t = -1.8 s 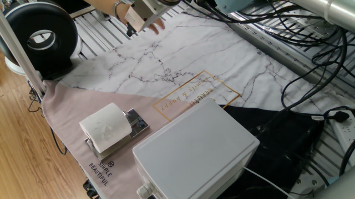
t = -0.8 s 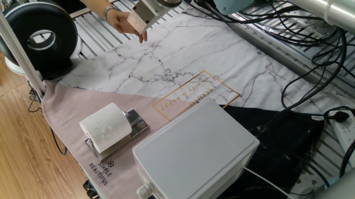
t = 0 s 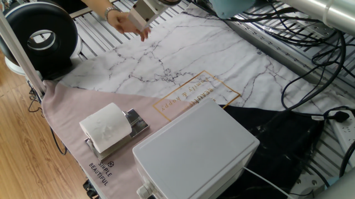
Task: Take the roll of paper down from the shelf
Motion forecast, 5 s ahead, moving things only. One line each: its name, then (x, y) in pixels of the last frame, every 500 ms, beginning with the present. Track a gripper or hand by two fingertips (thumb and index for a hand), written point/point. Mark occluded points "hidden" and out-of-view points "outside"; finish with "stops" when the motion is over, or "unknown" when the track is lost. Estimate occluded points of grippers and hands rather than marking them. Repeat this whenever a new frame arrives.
human hand: (141, 20)/(150, 32) (137, 11)/(144, 21) (133, 4)/(140, 12) (136, 8)/(144, 17) (139, 11)/(148, 23) (127, 11)/(134, 23) (105, 9)/(108, 19) outside outside outside outside
gripper: (139, 19)/(140, 18) (129, 5)/(131, 4) (130, 3)/(131, 2) (132, 6)/(134, 5) (133, 8)/(135, 6) (135, 11)/(137, 9) (141, 16)/(143, 15) (141, 16)/(143, 15) (139, 16)/(141, 15) (132, 12)/(134, 11) (126, 6)/(128, 5)

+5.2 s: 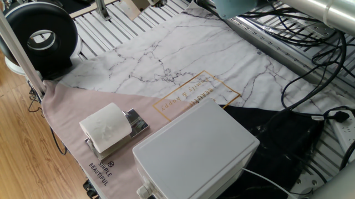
gripper: (126, 5)/(127, 4) (125, 4)/(127, 2) (129, 1)/(131, 0) (133, 2)/(135, 1) (134, 3)/(136, 1) (134, 4)/(136, 2) (134, 6)/(136, 4) (140, 13)/(141, 12) (157, 32)/(158, 31) (175, 46)/(177, 45) (176, 50)/(178, 49)

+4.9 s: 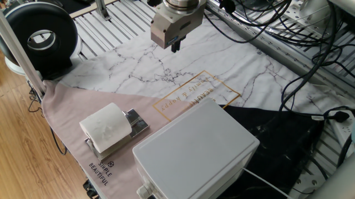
gripper: (174, 50)/(176, 49) (185, 48)/(187, 47) (183, 46)/(184, 45) (179, 43)/(180, 42) (178, 43)/(180, 42) (178, 43)/(179, 42) (172, 49)/(173, 48) (159, 61)/(160, 60) (134, 76)/(135, 75) (122, 92)/(124, 91) (119, 91)/(121, 90)

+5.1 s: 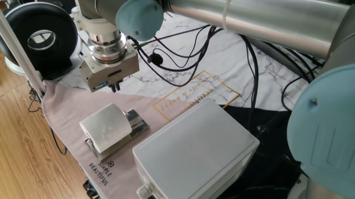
gripper: (115, 89)/(117, 89) (118, 86)/(120, 85) (111, 89)/(118, 85) (83, 102)/(104, 92) (69, 115)/(104, 98) (78, 116)/(112, 99) (79, 116)/(114, 100) (82, 118)/(111, 104) (83, 115)/(112, 101) (89, 108)/(116, 93) (89, 107)/(115, 92)

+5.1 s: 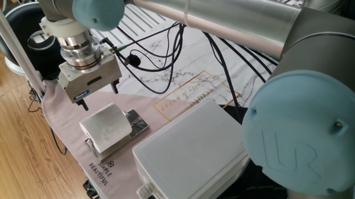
gripper: (89, 107)/(115, 92) (92, 105)/(115, 91) (91, 102)/(110, 90) (96, 98)/(114, 85) (93, 100)/(117, 83) (75, 105)/(106, 85) (72, 109)/(99, 93) (76, 113)/(102, 97) (75, 113)/(101, 97) (73, 113)/(105, 94) (80, 117)/(112, 98)

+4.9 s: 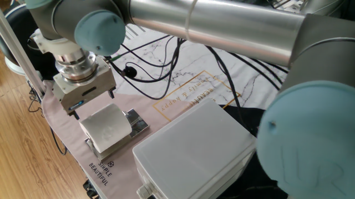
gripper: (79, 115)/(111, 96) (74, 118)/(108, 102) (76, 117)/(110, 100) (78, 117)/(112, 98) (80, 119)/(113, 100) (80, 120)/(114, 101) (79, 121)/(113, 103) (78, 121)/(112, 103) (81, 120)/(108, 106) (82, 122)/(110, 107) (82, 123)/(110, 108)

